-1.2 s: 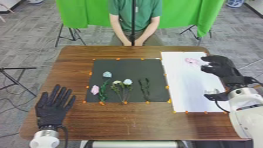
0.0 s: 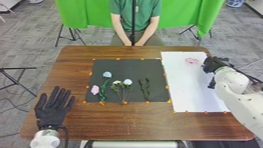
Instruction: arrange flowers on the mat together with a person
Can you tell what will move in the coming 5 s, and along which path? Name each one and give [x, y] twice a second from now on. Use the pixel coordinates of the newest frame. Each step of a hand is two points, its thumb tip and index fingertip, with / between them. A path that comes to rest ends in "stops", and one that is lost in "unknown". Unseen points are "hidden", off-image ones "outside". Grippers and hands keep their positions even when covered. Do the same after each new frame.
left robot hand: [74, 97]/[69, 91] [74, 96]/[69, 90] [74, 96]/[69, 90] [74, 96]/[69, 90] [74, 96]/[69, 90] [74, 96]/[70, 90] [75, 96]/[70, 90] [75, 96]/[70, 90] [69, 95]/[64, 89] stops
right robot hand: [204, 71]/[202, 66] [202, 73]/[200, 70] [186, 71]/[183, 68] [164, 75]/[161, 71] [147, 78]/[143, 75] [147, 81]/[143, 77] [152, 74]/[148, 68] [158, 59]/[157, 51] [192, 56]/[190, 53] [193, 72]/[192, 67] [194, 73]/[194, 69]
human hand on the left: [131, 43]/[130, 46] [131, 43]/[130, 46] [131, 43]/[130, 46] [131, 43]/[130, 46] [131, 43]/[130, 46] [131, 43]/[130, 46] [131, 43]/[130, 46] [131, 43]/[130, 46] [131, 43]/[131, 46] [149, 39]/[149, 44] [189, 60]/[194, 63]

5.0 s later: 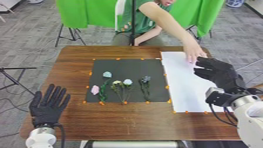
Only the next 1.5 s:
pink lily-like flower head: [192, 61] [170, 75] [157, 84] [156, 85]
left robot hand: [69, 95]/[65, 88] [65, 93]/[61, 86] [61, 90]/[58, 83] [60, 87]/[58, 80]
right robot hand: [194, 73]/[194, 69] [192, 77]/[191, 72] [189, 79]/[189, 74] [187, 79]/[187, 74]
human hand on the left: [189, 60]/[194, 63] [168, 74]/[172, 77] [164, 71]/[168, 74] [186, 42]/[189, 46]

